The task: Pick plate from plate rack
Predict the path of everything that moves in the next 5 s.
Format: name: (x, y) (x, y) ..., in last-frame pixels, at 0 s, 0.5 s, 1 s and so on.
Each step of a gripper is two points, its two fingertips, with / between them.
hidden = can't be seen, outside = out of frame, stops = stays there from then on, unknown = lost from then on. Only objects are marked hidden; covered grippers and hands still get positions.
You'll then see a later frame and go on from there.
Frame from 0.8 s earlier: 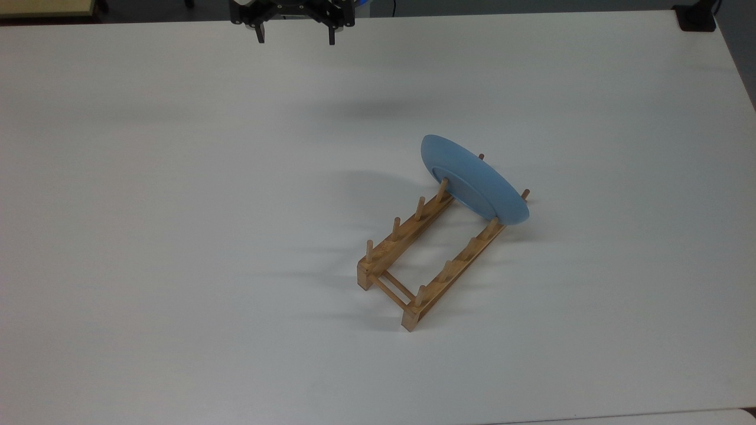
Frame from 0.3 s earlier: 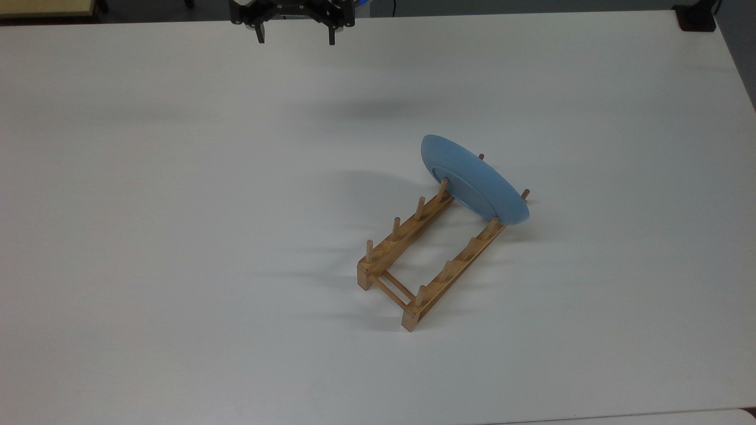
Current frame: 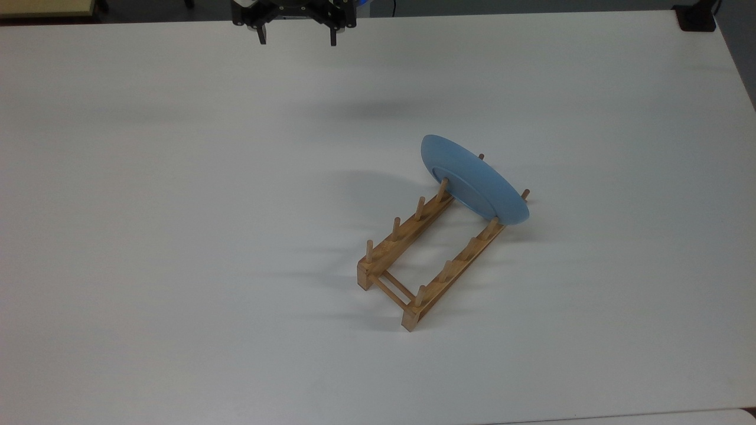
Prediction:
blue plate: (475, 181) (475, 181) (475, 181) (475, 181) (475, 181) (477, 181) (485, 181) (488, 177) (492, 172) (439, 169) (339, 132)
gripper: (268, 39)/(331, 41) (296, 66)/(363, 64) (379, 109)/(428, 103) (424, 133)/(460, 131) (441, 149)/(470, 148) (440, 162)/(456, 161) (463, 159)/(466, 158) (462, 154)/(465, 154) (450, 142)/(455, 142) (381, 137)/(386, 137) (278, 114)/(282, 114)

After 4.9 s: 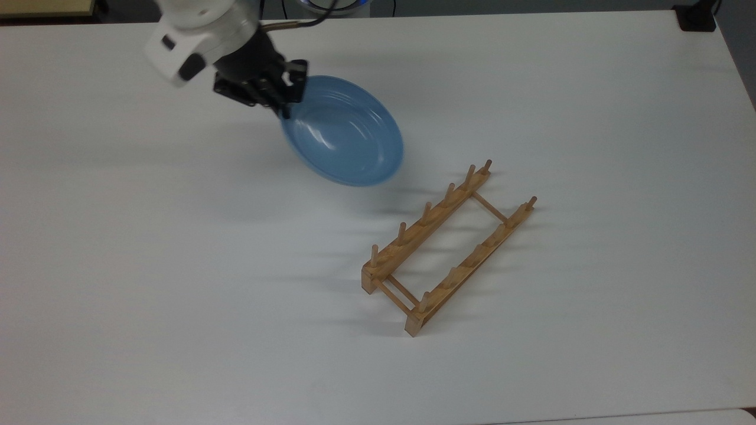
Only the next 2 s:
blue plate: (341, 131) (325, 140) (296, 135) stops
gripper: (285, 114)/(289, 114) (277, 129)/(280, 129) (247, 133)/(253, 132) (219, 135)/(258, 130) (210, 131)/(262, 133)

